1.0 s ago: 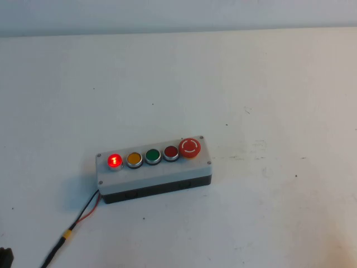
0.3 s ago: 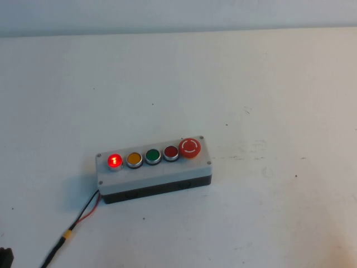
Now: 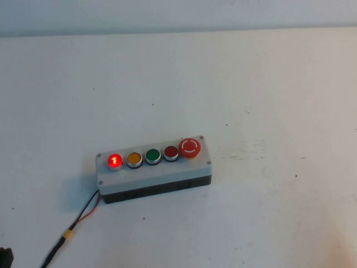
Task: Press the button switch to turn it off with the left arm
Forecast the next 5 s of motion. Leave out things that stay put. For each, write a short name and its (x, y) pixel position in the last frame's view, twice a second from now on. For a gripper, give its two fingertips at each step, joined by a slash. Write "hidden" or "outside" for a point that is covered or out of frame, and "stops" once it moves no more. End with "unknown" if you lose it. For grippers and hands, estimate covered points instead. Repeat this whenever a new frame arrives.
robot's left gripper: (5, 258)/(5, 258) (11, 246)/(11, 246) (19, 229)/(19, 229) (40, 234)/(40, 234) (97, 169)/(97, 169) (117, 164)/(117, 164) (118, 165)/(118, 165) (116, 160)/(116, 160) (119, 153)/(119, 153) (120, 155)/(120, 155) (98, 107)/(98, 107)

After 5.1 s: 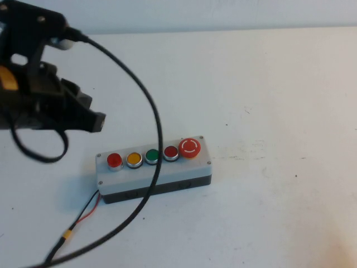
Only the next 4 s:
robot's left gripper: (85, 106)/(85, 106) (46, 181)/(46, 181) (27, 175)/(27, 175) outside (12, 258)/(12, 258) stops

